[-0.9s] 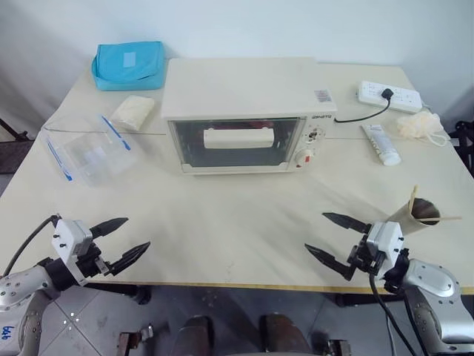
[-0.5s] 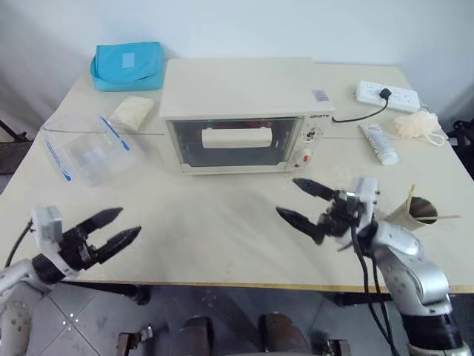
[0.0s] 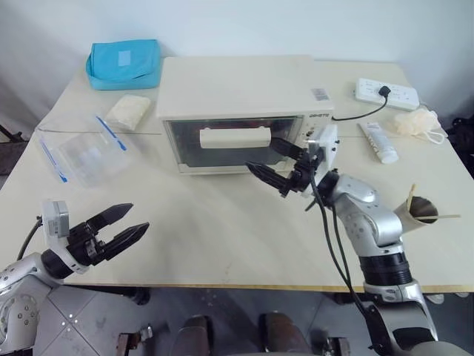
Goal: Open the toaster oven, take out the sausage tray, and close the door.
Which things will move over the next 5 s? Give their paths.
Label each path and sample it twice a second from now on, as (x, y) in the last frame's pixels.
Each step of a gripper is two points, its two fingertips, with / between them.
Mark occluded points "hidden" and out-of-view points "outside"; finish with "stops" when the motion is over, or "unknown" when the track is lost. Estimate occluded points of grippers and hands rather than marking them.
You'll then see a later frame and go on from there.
glass toaster oven door: (233, 144) (231, 162) (232, 164) (238, 185) (237, 195) (236, 199) (234, 202) (231, 202) (225, 201) (227, 200) (231, 199)
metal baking tray: hidden (227, 126) (228, 126) (235, 125) (231, 126) (228, 126) (224, 126) (219, 127) (216, 130) (220, 149) (227, 169)
curved red sausage: (218, 128) (213, 130) (213, 130) (220, 129) (217, 130) (214, 130) (210, 130) (205, 130) (203, 136) (208, 159) (215, 185)
straight red sausage: (253, 124) (248, 122) (249, 122) (256, 122) (252, 122) (248, 122) (244, 122) (240, 122) (236, 126) (242, 145) (250, 164)
straight red sausage: (260, 122) (254, 119) (254, 118) (262, 118) (258, 118) (255, 118) (250, 118) (246, 119) (242, 121) (248, 139) (256, 156)
left gripper: (133, 205)/(150, 223) (120, 177)/(131, 187) (159, 151)/(163, 155) (187, 173)/(188, 175) (180, 184)/(186, 191) (162, 187)/(176, 201) (149, 186)/(169, 207) (160, 158)/(181, 180) (168, 140)/(188, 160) (169, 141)/(188, 156) (167, 148)/(183, 158)
right gripper: (268, 139)/(245, 163) (256, 166)/(243, 203) (255, 170)/(242, 209) (281, 198)/(266, 233) (286, 187)/(273, 215) (261, 154)/(255, 174) (239, 129)/(239, 140) (228, 135)/(228, 139) (223, 144)/(223, 147) (228, 167)/(230, 170) (237, 189)/(240, 193)

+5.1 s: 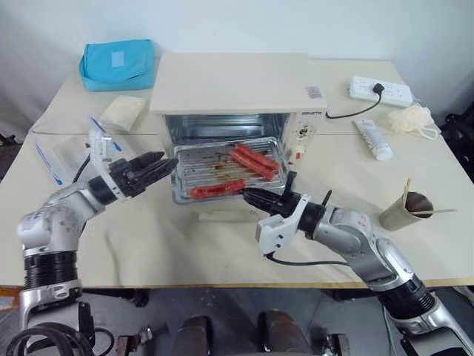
glass toaster oven door: (231, 200) (234, 199) (233, 199) (233, 199) (236, 199) (236, 199) (239, 185) (245, 162) (252, 143) (255, 142) (269, 142)
metal baking tray: (229, 170) (224, 177) (218, 183) (200, 191) (157, 208) (104, 210) (116, 213) (149, 221) (190, 225) (242, 222) (258, 225)
curved red sausage: (217, 189) (214, 195) (210, 202) (200, 213) (166, 226) (123, 224) (131, 228) (158, 240) (189, 245) (232, 242) (246, 243)
straight red sausage: (252, 165) (247, 168) (240, 173) (223, 181) (181, 197) (125, 195) (136, 201) (171, 212) (210, 221) (257, 229) (271, 235)
straight red sausage: (258, 156) (252, 160) (244, 165) (228, 175) (184, 188) (125, 186) (138, 191) (177, 203) (218, 212) (268, 225) (284, 234)
left gripper: (164, 153)/(179, 159) (187, 172)/(182, 177) (192, 177)/(189, 181) (175, 189)/(172, 193) (135, 215)/(135, 219) (86, 229)/(87, 232) (96, 229)/(96, 233) (126, 228)/(125, 232) (162, 223)/(160, 228) (215, 214)/(211, 219) (236, 211)/(230, 215)
right gripper: (240, 191)/(242, 194) (237, 196)/(240, 200) (237, 199)/(240, 206) (246, 194)/(246, 219) (285, 205)/(283, 224) (291, 212)/(291, 217) (288, 211)/(287, 223) (306, 205)/(300, 233) (324, 208)/(314, 249) (335, 222)/(321, 262) (335, 223)/(317, 264)

